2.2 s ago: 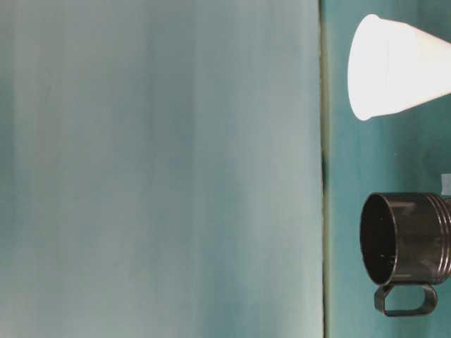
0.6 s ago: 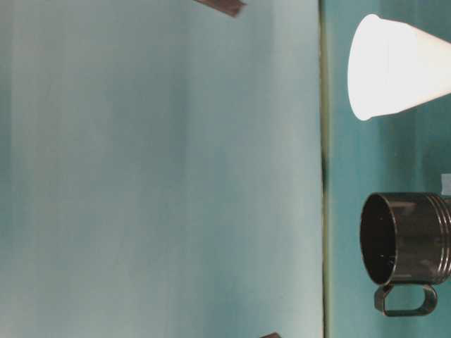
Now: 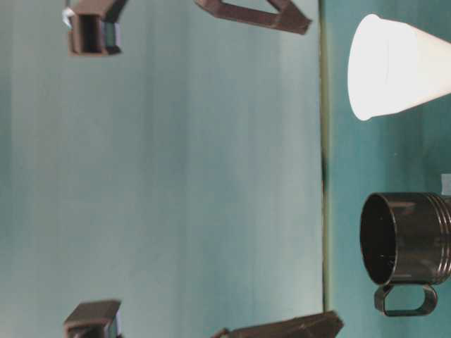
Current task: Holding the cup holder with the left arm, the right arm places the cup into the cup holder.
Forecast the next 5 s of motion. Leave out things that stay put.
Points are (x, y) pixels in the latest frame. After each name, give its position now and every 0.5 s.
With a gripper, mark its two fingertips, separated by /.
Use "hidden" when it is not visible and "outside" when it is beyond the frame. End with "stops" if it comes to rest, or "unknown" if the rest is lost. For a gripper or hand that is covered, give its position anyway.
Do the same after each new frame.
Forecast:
white paper cup: (400, 68) (400, 68) (400, 68) (400, 68) (400, 68) (400, 68) (400, 68) (401, 69) (397, 66) (391, 61) (370, 58)
black metal cup holder with handle: (414, 244) (414, 244) (414, 244) (414, 244) (414, 244) (414, 244) (414, 244) (414, 241) (409, 234) (402, 225) (391, 211)
left gripper: (340, 322)/(336, 316) (356, 308)/(353, 302) (366, 320)/(364, 313) (404, 314)/(381, 300) (441, 307)/(399, 287) (450, 300)/(409, 283) (450, 298)/(411, 282) (445, 293)/(431, 286) (435, 286)/(429, 281) (423, 277)/(418, 273) (410, 263)/(405, 258)
right gripper: (307, 30)/(309, 23) (328, 41)/(330, 34) (330, 44)/(333, 37) (350, 53)/(352, 47) (370, 63)/(371, 56) (385, 69)/(386, 61) (395, 73)/(393, 65) (390, 74)/(389, 68) (383, 72)/(383, 66) (377, 67)/(376, 62) (351, 64)/(350, 58)

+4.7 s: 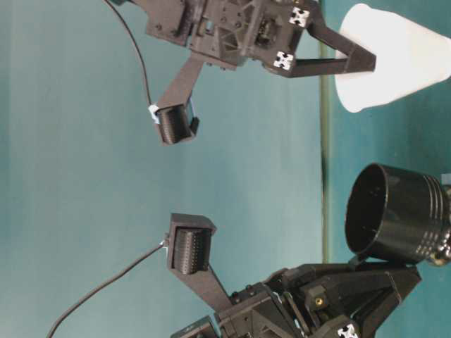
white paper cup: (389, 58) (357, 58) (324, 58) (296, 64) (275, 78) (253, 93) (258, 112) (297, 131) (319, 138) (325, 138) (328, 139)
black metal cup holder with handle: (400, 222) (385, 203) (371, 185) (363, 171) (364, 164) (364, 157) (364, 152) (366, 151) stops
left gripper: (419, 274)/(414, 270) (404, 255)/(399, 251) (390, 236)/(385, 232) (382, 222)/(377, 218) (383, 216)/(378, 212) (384, 209)/(379, 205) (384, 205)/(379, 201) stops
right gripper: (374, 66)/(373, 60) (335, 63)/(334, 56) (295, 61)/(295, 53) (264, 65)/(265, 56) (246, 78)/(247, 69) (227, 90)/(229, 83) (229, 108)/(231, 101) (263, 129)/(265, 121) (290, 137)/(291, 130) (298, 140)/(299, 131) (305, 144)/(304, 128)

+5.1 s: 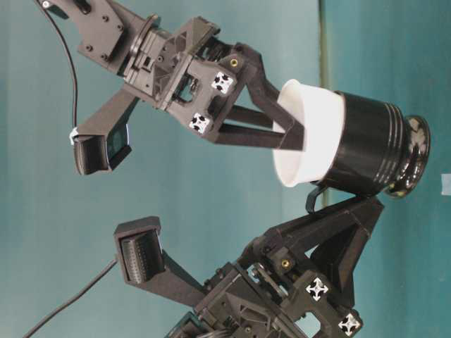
white paper cup: (328, 139) (322, 136) (347, 134) (358, 141) (369, 148) (380, 155) stops
black metal cup holder with handle: (369, 149) (363, 146) (389, 144) (400, 149) (411, 154) (423, 160) stops
left gripper: (381, 204)/(376, 199) (376, 198)/(371, 194) (404, 195)/(399, 192) (418, 199)/(406, 195) (432, 204)/(413, 199) (447, 208)/(421, 203) (450, 208)/(415, 206) (450, 207)/(412, 208) (450, 206)/(411, 208) (449, 206)/(409, 208) (429, 216)/(392, 212)

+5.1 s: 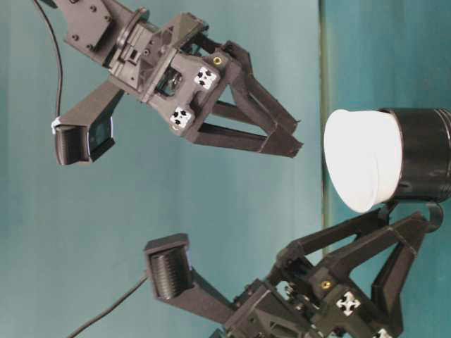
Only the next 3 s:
left gripper: (424, 218)/(388, 213) (429, 233)/(390, 227) (422, 242)/(386, 235) (414, 243)/(380, 238) (408, 245)/(375, 240) stops
right gripper: (298, 150)/(297, 126) (284, 149)/(284, 126) (283, 146)/(283, 124) (282, 139)/(283, 118) (281, 131)/(282, 112) (276, 132)/(278, 113) (275, 133)/(277, 114)

